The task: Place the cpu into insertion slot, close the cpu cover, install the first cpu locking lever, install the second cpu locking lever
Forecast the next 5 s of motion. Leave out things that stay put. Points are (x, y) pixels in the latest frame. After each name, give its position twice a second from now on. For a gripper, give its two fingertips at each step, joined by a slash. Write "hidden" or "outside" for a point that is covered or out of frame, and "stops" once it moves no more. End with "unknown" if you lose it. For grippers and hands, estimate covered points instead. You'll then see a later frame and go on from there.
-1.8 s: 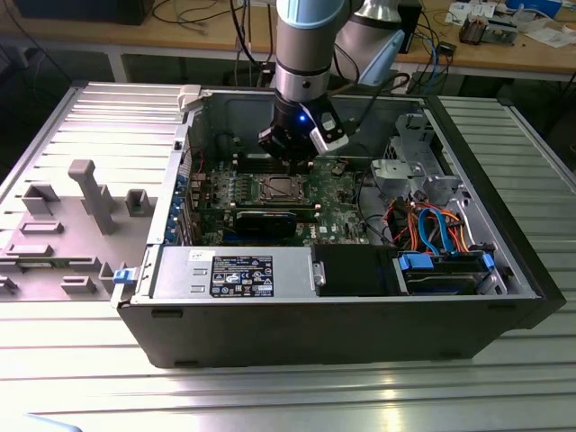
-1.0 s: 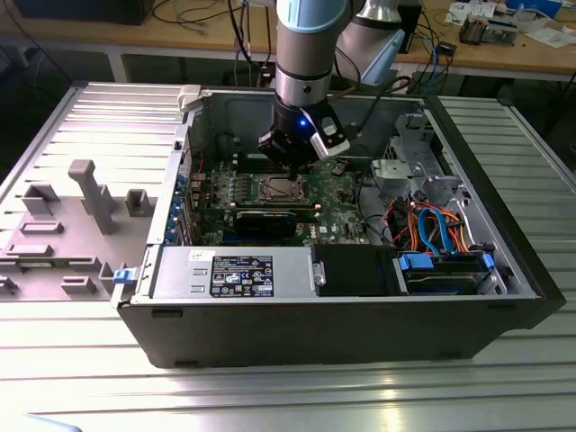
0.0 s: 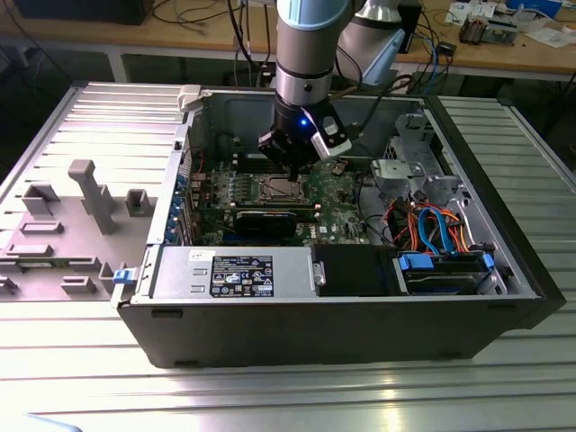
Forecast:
gripper: (293, 177)/(292, 177) (293, 177)/(292, 177) (293, 177)/(292, 177) (293, 178)/(292, 178) (293, 181)/(293, 181) (293, 179)/(293, 179) (294, 186)/(293, 186) stops

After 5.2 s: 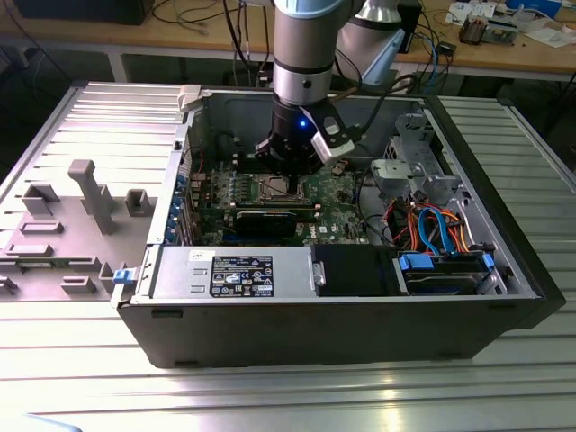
gripper: (292, 190)/(291, 190) (282, 191)/(282, 191) (282, 191)/(282, 191) (282, 191)/(282, 191) (282, 191)/(281, 191) (275, 193)/(275, 193) (275, 194)/(275, 194) (275, 194)/(275, 194) (275, 194)/(275, 194) (271, 195)/(271, 195) (270, 195)/(270, 195)

